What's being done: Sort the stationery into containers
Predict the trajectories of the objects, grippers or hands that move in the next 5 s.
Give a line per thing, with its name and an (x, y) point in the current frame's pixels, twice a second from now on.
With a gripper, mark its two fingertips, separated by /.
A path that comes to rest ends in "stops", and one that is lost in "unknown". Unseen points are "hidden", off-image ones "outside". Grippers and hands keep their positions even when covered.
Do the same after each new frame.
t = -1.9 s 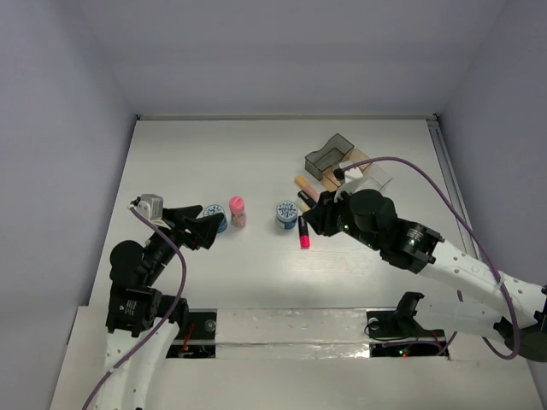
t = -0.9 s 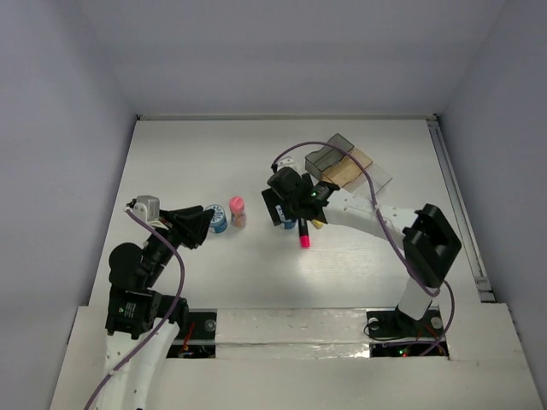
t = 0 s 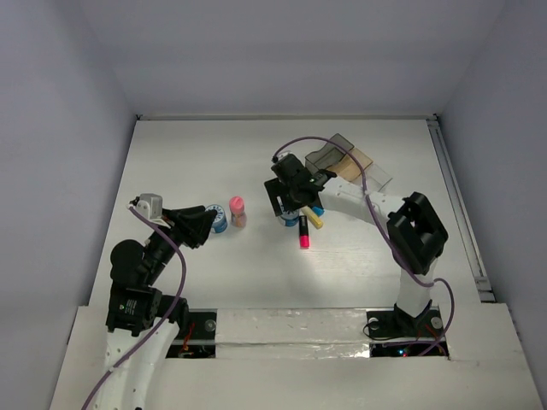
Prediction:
blue jar with patterned lid: (288, 214) (288, 214) (288, 213) (311, 171) (327, 146) (332, 147) stops
robot's left gripper: (204, 206)/(215, 209) (204, 206)/(215, 210) (204, 207)/(215, 210) (205, 207)/(216, 210) (209, 206)/(220, 210) (211, 206)/(222, 209) (212, 207)/(223, 209) (212, 206)/(222, 209) (202, 201)/(204, 202) (163, 195)/(168, 195) (149, 196)/(168, 194)
robot's right gripper: (278, 209)/(299, 201) (277, 210)/(298, 201) (279, 210)/(297, 203) (284, 178)/(302, 173) (323, 130)/(341, 129) (326, 139)/(344, 138) (328, 140)/(346, 139) (326, 137)/(343, 136) (254, 161)/(254, 161) (200, 197)/(209, 176) (202, 222)/(206, 196)

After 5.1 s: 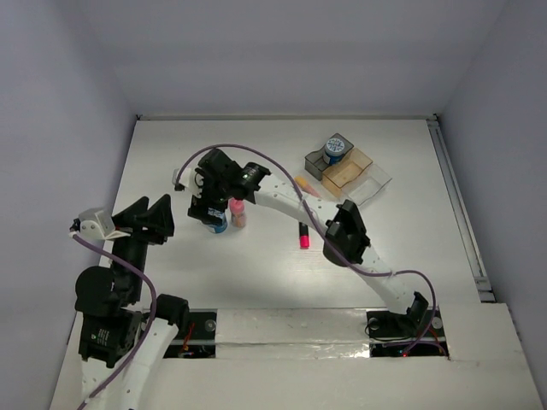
blue jar with patterned lid: (215, 219) (216, 218) (215, 216) hidden (304, 137) (321, 148) (322, 158) (321, 159) (321, 161) hidden (321, 161)
robot's left gripper: (147, 195)/(167, 193) (149, 195)/(168, 193) (150, 195)/(169, 194) (154, 196)/(172, 195) (192, 198)/(207, 201) (205, 202)/(220, 206) (206, 202)/(220, 206) (206, 202)/(220, 206) (207, 203)/(219, 206) (204, 202)/(206, 203) (202, 202)/(205, 202)
robot's right gripper: (204, 223)/(207, 198) (211, 228)/(213, 203) (209, 223)/(211, 204) (190, 200)/(197, 180) (263, 137)/(281, 125) (320, 139)/(339, 134) (315, 151)/(334, 146) (315, 155)/(333, 149) (316, 141)/(316, 141) (242, 207)/(257, 190) (228, 217)/(242, 201)

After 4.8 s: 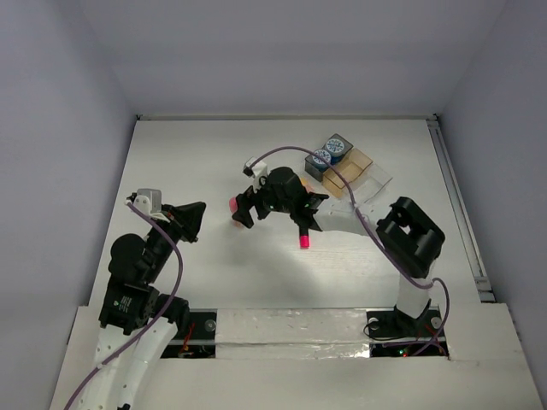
small bottle with pink cap: (238, 212) (237, 209) (304, 159) (342, 157) (349, 171) stops
black highlighter with pink cap: (303, 231) (303, 231) (303, 231) (303, 231) (303, 231) (303, 231) (303, 231) (303, 231) (306, 231) (306, 228) (356, 181)
robot's left gripper: (202, 202)/(205, 202) (202, 202)/(206, 203) (201, 202)/(205, 203) (203, 203)/(207, 204) (203, 203)/(207, 204) (203, 203)/(207, 204) (203, 203)/(207, 204) (205, 203)/(207, 203) (229, 205)/(231, 205) (253, 218)/(255, 218) (260, 224)/(269, 223)
robot's right gripper: (233, 216)/(248, 199) (230, 206)/(238, 198) (270, 161)/(282, 156) (344, 145)/(357, 147) (343, 159)/(354, 161) (345, 162)/(360, 169) (359, 152)/(361, 153) (291, 210)/(305, 206) (302, 232)/(312, 229) (301, 230)/(307, 228) (344, 170)/(351, 171)

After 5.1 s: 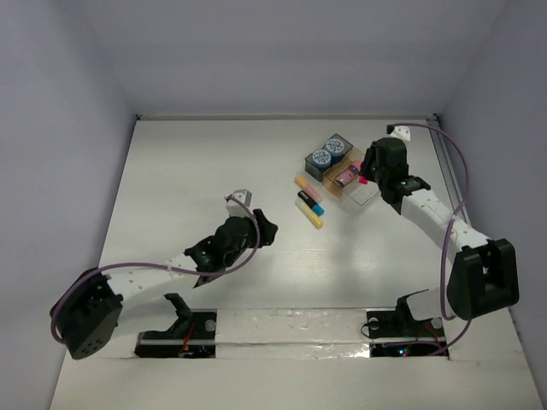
black highlighter with pink cap: (368, 170) (368, 179) (363, 185) (360, 188) stops
yellow highlighter: (309, 214) (309, 214) (309, 214) (309, 214) hidden hidden hidden hidden (327, 177) (363, 181) (375, 179)
robot's left gripper: (264, 225)/(276, 225) (282, 226)/(297, 226) (293, 220)/(311, 220) (300, 209)/(314, 209) (302, 211)/(318, 211) (296, 215)/(308, 215) (292, 213)/(302, 213) (277, 220)/(284, 220) (304, 191)/(312, 192) (366, 180)/(372, 183) (372, 177)/(377, 180)
robot's right gripper: (361, 165)/(367, 167) (365, 174)/(371, 176) (361, 177)/(375, 185) (370, 179)/(370, 179) (355, 190)/(357, 190) (351, 193)/(353, 194) (351, 193)/(353, 194) (352, 192)/(355, 193) (381, 184)/(389, 187) (403, 186)/(403, 186) (402, 187)/(402, 187)

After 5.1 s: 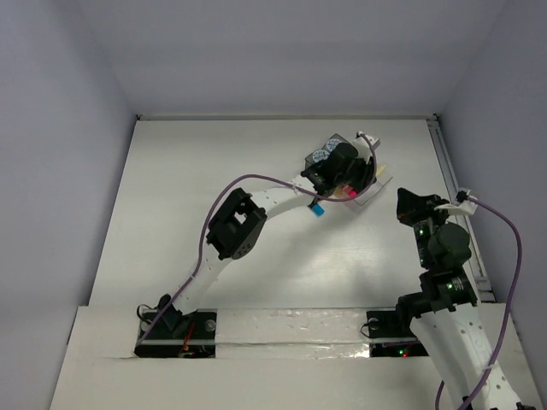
yellow highlighter: (373, 178) (368, 191) (367, 194) hidden hidden hidden hidden hidden (365, 196) stops
black highlighter with blue cap: (311, 203) (311, 203) (311, 203) (311, 203) (311, 203) (308, 204) (301, 206) (314, 187) (361, 183) (369, 185) (366, 184)
robot's left gripper: (370, 176)/(376, 179) (364, 176)/(377, 183) (323, 156)/(326, 157) (271, 200)/(273, 200) (254, 203)/(258, 204) (254, 203)/(258, 204) (252, 202)/(256, 203) (250, 207)/(262, 209) (260, 212)/(272, 214) (266, 216)/(279, 219) (275, 211)/(290, 213)
robot's right gripper: (401, 187)/(401, 187) (397, 188)/(398, 188) (367, 195)/(367, 195) (313, 198)/(313, 198) (307, 194)/(316, 193) (306, 204)/(314, 202) (297, 210)/(302, 208) (314, 177)/(322, 176) (367, 176)/(373, 179) (367, 179)/(374, 183) (364, 176)/(374, 183)

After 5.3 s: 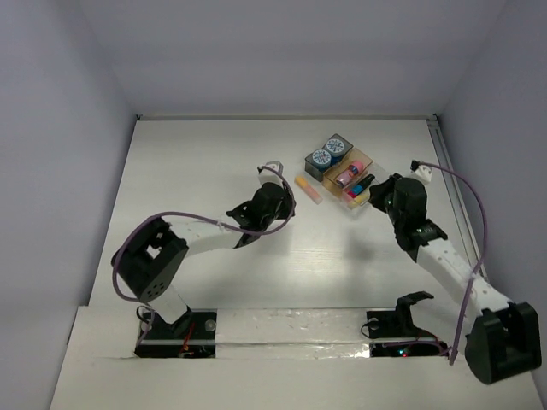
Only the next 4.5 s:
orange highlighter: (309, 190) (309, 190) (309, 190) hidden hidden hidden hidden (375, 168) (372, 175) (369, 189)
robot's left gripper: (291, 201)/(295, 201) (299, 186)/(313, 184) (300, 188)/(314, 187) (297, 190)/(308, 190) (289, 193)/(300, 194) (284, 196)/(290, 197) (333, 186)/(340, 189) (367, 171)/(372, 175) (363, 180)/(369, 184) (354, 175)/(371, 187)
robot's right gripper: (372, 187)/(372, 187) (362, 196)/(364, 197) (355, 200)/(358, 201) (354, 201)/(357, 201) (354, 201)/(357, 202) (354, 201)/(358, 201) (379, 199)/(379, 199) (403, 198)/(403, 198) stops

